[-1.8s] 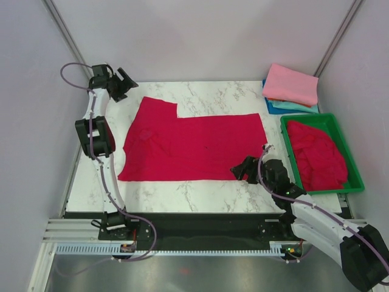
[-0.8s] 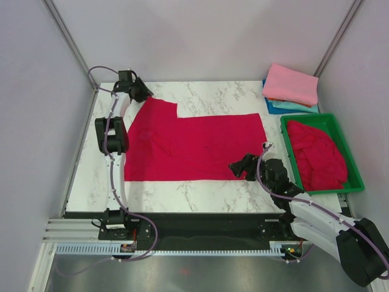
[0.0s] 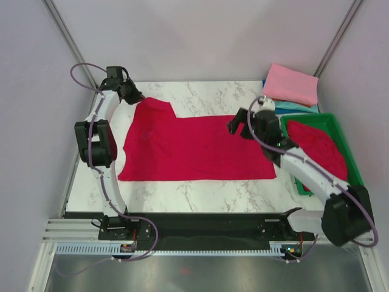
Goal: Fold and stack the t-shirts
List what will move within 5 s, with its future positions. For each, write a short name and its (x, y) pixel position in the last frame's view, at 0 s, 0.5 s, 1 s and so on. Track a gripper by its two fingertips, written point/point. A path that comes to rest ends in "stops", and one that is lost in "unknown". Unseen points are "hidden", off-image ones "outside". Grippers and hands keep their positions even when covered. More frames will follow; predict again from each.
red t-shirt: (194, 145) (196, 147) (197, 147) (197, 147) (198, 147) (198, 150) (199, 156) (199, 157) (199, 157) (197, 146) (194, 138)
robot's left gripper: (145, 98)/(145, 98) (149, 114)/(149, 114) (152, 114)/(152, 114) (152, 114)/(152, 114) (150, 108)/(150, 108) (143, 113)/(143, 113) (142, 134)/(142, 134) (140, 157)/(145, 154) (141, 158)/(146, 155) (145, 133)/(147, 131) (151, 100)/(156, 97)
robot's right gripper: (228, 125)/(245, 128) (248, 105)/(263, 110) (248, 114)/(261, 117) (253, 113)/(258, 114) (256, 114)/(256, 114) (261, 114)/(262, 114) (265, 131)/(265, 132) (262, 144)/(277, 150) (245, 126)/(259, 130) (236, 134)/(250, 137) (219, 146)/(233, 146)

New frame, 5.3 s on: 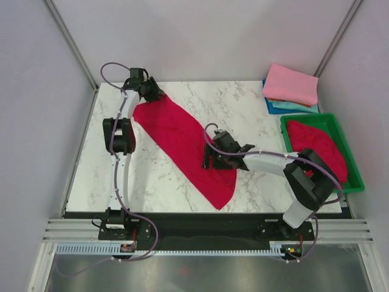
red t-shirt: (188, 148) (180, 151) (173, 154) (166, 156) (166, 156) (172, 150) (179, 142) (179, 142) (179, 142) (181, 143) (194, 149)
robot's left gripper: (159, 99)/(164, 95) (174, 95)/(180, 91) (164, 70)/(177, 63) (123, 122)/(138, 115) (133, 154)/(147, 148) (134, 155)/(147, 149) (133, 155)/(145, 148) (132, 154)/(144, 148) (131, 154)/(144, 148) (132, 154)/(144, 148) (156, 168)/(168, 166)
robot's right gripper: (202, 167)/(217, 167) (170, 203)/(185, 199) (179, 170)/(196, 164) (189, 109)/(203, 111) (187, 105)/(194, 106) (205, 97)/(208, 98) (204, 109)/(216, 114) (184, 176)/(196, 179) (183, 200)/(195, 201) (188, 197)/(188, 197) (220, 205)/(220, 205)

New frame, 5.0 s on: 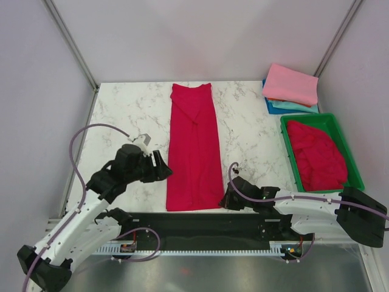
red t-shirt: (194, 150) (194, 150) (194, 150) (194, 149) (194, 144) (193, 126) (193, 124) stops
robot's left gripper: (160, 173)/(172, 171) (160, 203)/(171, 200) (161, 206)/(169, 204) (167, 205)/(169, 205) (177, 183)/(177, 183) (167, 141)/(167, 141) (171, 119)/(171, 119) (169, 120)/(174, 118) (143, 113)/(155, 106) (153, 150)/(164, 141) (158, 156)/(169, 149)
robot's right gripper: (220, 205)/(220, 205) (220, 205)/(220, 205) (219, 205)/(219, 205) (219, 204)/(219, 204) (216, 190)/(216, 190) (210, 139)/(210, 139) (210, 124)/(210, 124) (207, 122)/(213, 123) (218, 103)/(231, 107) (216, 155)/(226, 157) (218, 156)/(219, 156)

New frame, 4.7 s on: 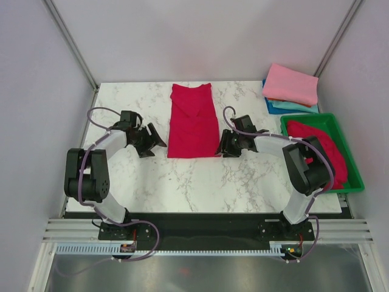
red t-shirt: (193, 122) (193, 122) (193, 122) (195, 130) (197, 145) (197, 150) (196, 146) (195, 144) (194, 142) (193, 141) (187, 147)
robot's left gripper: (155, 154)/(166, 146) (162, 158)/(172, 151) (168, 158)/(171, 156) (173, 160)/(173, 160) (171, 171)/(171, 171) (171, 159)/(171, 159) (169, 129)/(169, 129) (171, 117)/(177, 113) (159, 115)/(175, 107) (143, 150)/(161, 144) (138, 162)/(157, 156)
robot's right gripper: (216, 154)/(223, 156) (217, 156)/(217, 156) (216, 155)/(216, 155) (220, 162)/(220, 162) (230, 171)/(230, 171) (232, 161)/(232, 161) (228, 134)/(228, 134) (216, 122)/(229, 124) (220, 131)/(234, 137) (206, 124)/(218, 128) (198, 138)/(198, 138)

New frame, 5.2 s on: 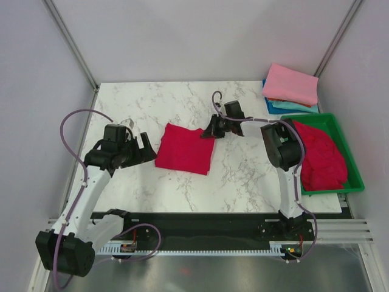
red t-shirt: (185, 149) (230, 124) (265, 107) (284, 84) (287, 79) (290, 78) (291, 82) (293, 82) stops
robot's right gripper: (203, 137)/(203, 137) (240, 102)/(240, 102) (271, 87)/(271, 87) (292, 61)/(292, 61) (298, 58)/(298, 58) (305, 57)/(305, 57) (310, 64)/(310, 64) (313, 70)/(313, 70) (305, 70)/(324, 73) (345, 37)/(365, 49) (265, 96)/(283, 103)

